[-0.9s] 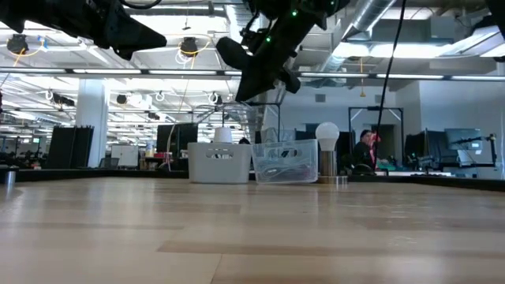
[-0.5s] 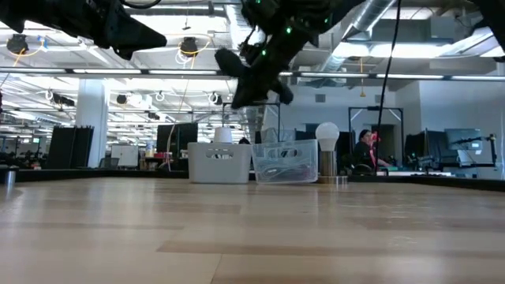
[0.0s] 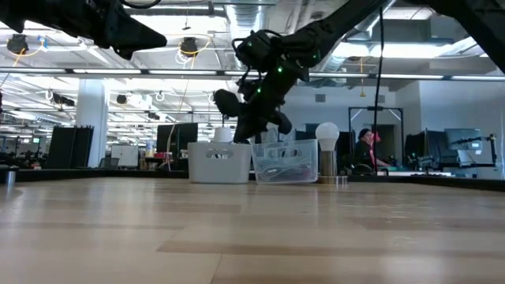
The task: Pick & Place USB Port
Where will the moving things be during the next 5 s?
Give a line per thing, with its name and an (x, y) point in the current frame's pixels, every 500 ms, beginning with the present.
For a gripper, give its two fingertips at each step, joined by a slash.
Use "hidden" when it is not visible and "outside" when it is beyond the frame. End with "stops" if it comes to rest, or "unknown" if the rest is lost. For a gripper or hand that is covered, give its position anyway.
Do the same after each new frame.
robot's left gripper: (166, 42)/(165, 40) (166, 42)/(165, 40) (166, 42)/(165, 40) (166, 42)/(165, 40) (166, 42)/(165, 40) (164, 33)/(162, 31) (155, 8)/(154, 7) outside (124, 16)/(124, 16) (107, 9)/(106, 9) (106, 9)/(106, 9)
robot's right gripper: (233, 139)/(233, 139) (232, 142)/(232, 142) (231, 141)/(233, 142) (222, 104)/(225, 105) (248, 49)/(251, 51) (268, 15)/(269, 17) (292, 19)/(292, 20) outside (355, 12)/(355, 12) (391, 17)/(391, 17) (406, 35)/(406, 35)

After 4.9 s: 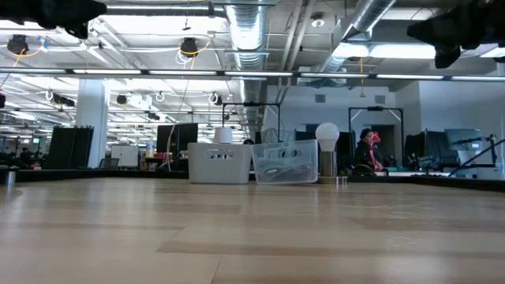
robot's left gripper: (107, 10)/(107, 10) (101, 14)/(101, 14) (113, 47)/(113, 47) (117, 59)/(116, 59) stops
robot's right gripper: (407, 30)/(407, 30) (402, 50)/(402, 50) (402, 63)/(402, 63) (404, 89)/(404, 89) (404, 93)/(404, 93) (406, 96)/(406, 96) stops

